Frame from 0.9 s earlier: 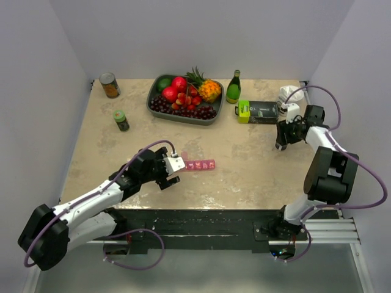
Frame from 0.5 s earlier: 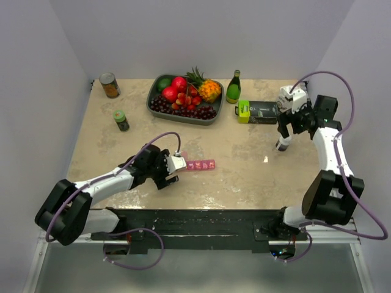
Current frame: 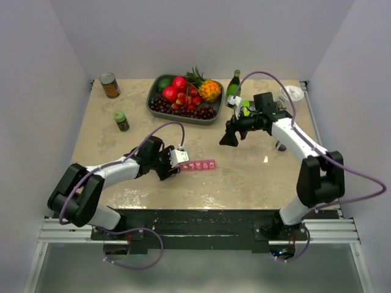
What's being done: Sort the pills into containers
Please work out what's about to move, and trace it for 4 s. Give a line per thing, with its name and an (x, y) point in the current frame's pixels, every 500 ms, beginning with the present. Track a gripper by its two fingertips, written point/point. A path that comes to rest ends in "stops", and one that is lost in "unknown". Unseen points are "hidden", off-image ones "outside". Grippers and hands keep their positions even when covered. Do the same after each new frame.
robot's left gripper: (171, 161)/(174, 174) (173, 163)/(175, 172) (177, 165)/(178, 174) (177, 165)/(179, 174) (177, 165)/(179, 174) (177, 165)/(179, 174) (177, 165)/(179, 174) (174, 148)/(182, 168) (133, 112)/(157, 122)
robot's right gripper: (220, 143)/(226, 131) (198, 148)/(200, 145) (189, 154)/(191, 152) (188, 167)/(189, 166) (187, 165)/(187, 164) (189, 169)/(189, 169) (189, 167)/(190, 166) (211, 143)/(216, 132) (245, 105)/(266, 92)

